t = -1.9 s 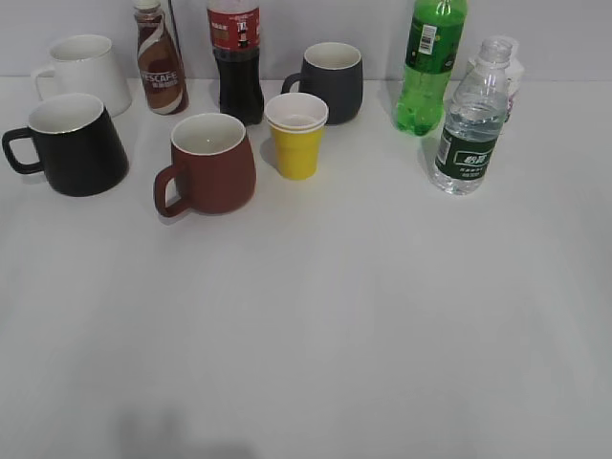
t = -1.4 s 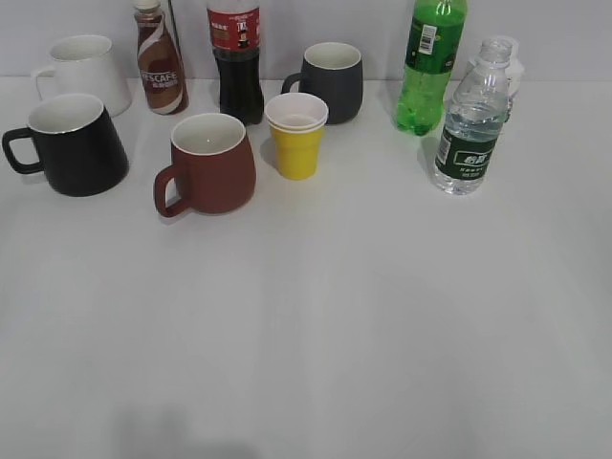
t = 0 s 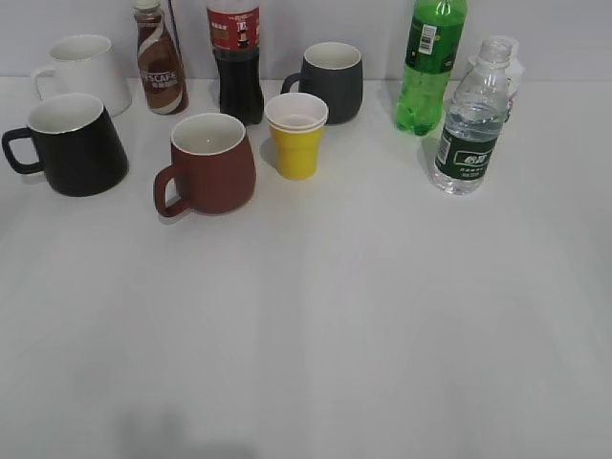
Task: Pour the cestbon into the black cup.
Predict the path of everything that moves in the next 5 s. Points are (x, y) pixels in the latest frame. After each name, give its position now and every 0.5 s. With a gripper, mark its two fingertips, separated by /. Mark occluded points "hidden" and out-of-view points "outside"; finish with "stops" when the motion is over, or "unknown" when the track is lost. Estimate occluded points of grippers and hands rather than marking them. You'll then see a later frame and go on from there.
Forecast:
robot's left gripper: outside outside outside outside outside outside/(12, 161) outside/(18, 177) outside/(12, 164) outside/(25, 154) (15, 131)/(19, 132) (12, 126)/(16, 127)

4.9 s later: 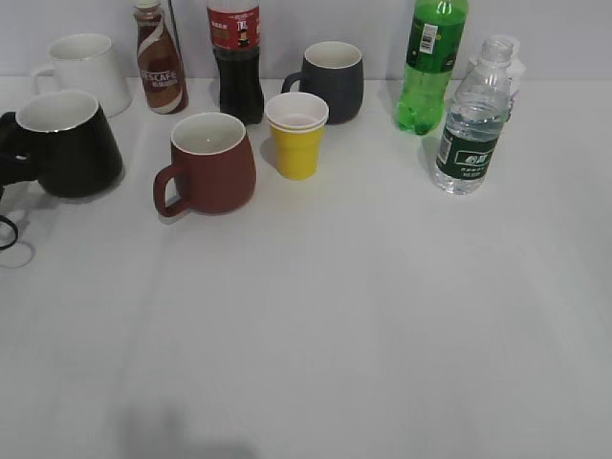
black mug: (66, 143) (52, 123) (53, 114) (60, 109) (62, 102) (68, 109) (109, 135) (216, 207) (288, 227) (311, 243) (311, 244)
clear Cestbon water bottle: (472, 122) (472, 122) (472, 122) (472, 122) (474, 122) (476, 121) (474, 120) (435, 109) (401, 129) (391, 119) (384, 108)
robot's left gripper: (16, 129)/(19, 130) outside outside (1, 88)/(5, 88) (3, 76)/(7, 77) (11, 79)/(15, 80) (53, 98)/(57, 99) (179, 158)/(182, 160) (249, 174)/(252, 176) (273, 187)/(276, 189) (273, 187)/(276, 189)
robot's right gripper: outside outside outside (603, 123)/outside (478, 170)/(527, 163) (452, 157)/(498, 151) (437, 129)/(472, 122) (403, 145)/(428, 108) (377, 152)/(383, 103) (384, 135)/(377, 87) (383, 117)/(374, 70)

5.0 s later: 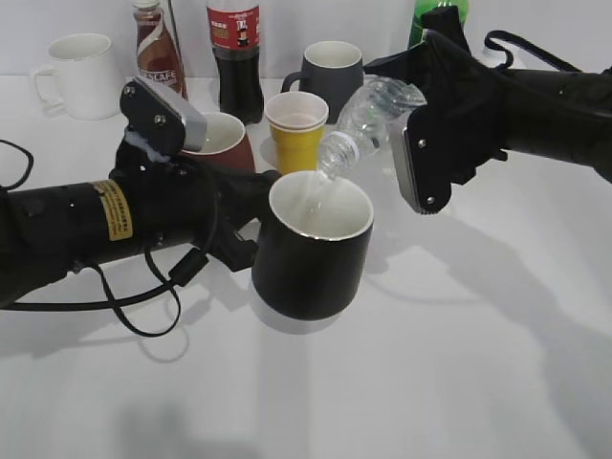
black mug: (311, 244) (311, 243) (311, 228) (263, 185) (115, 89) (84, 134) (96, 161) stops
clear Cestbon water bottle: (384, 108) (384, 108) (384, 108) (404, 80) (472, 92) (483, 91) (483, 91) (489, 99) (488, 111) (488, 122) (488, 133)
robot's left gripper: (273, 187)/(276, 189) (274, 187)/(276, 190) (272, 178)/(275, 181) (235, 131)/(239, 132) (56, 49)/(60, 49) (33, 123)/(37, 123) (34, 146)/(59, 146) (2, 191)/(39, 188) outside/(20, 179) outside/(12, 158) outside
robot's right gripper: (383, 117)/(374, 70) (383, 116)/(373, 69) (369, 130)/(368, 79) (379, 88)/(415, 58) (445, 113)/(485, 95) (444, 108)/(484, 91) (444, 108)/(484, 91) (450, 119)/(490, 109) (459, 141)/(498, 140) (459, 123)/(507, 121) (503, 14)/(562, 9)

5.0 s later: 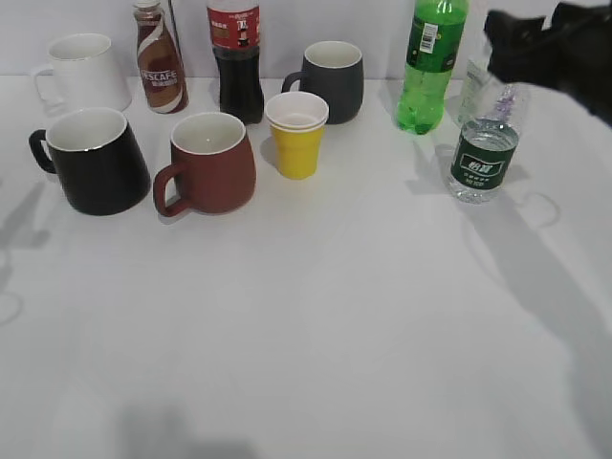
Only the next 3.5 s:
robot's right gripper: (500, 21)/(558, 16) (551, 31)/outside outside outside stops

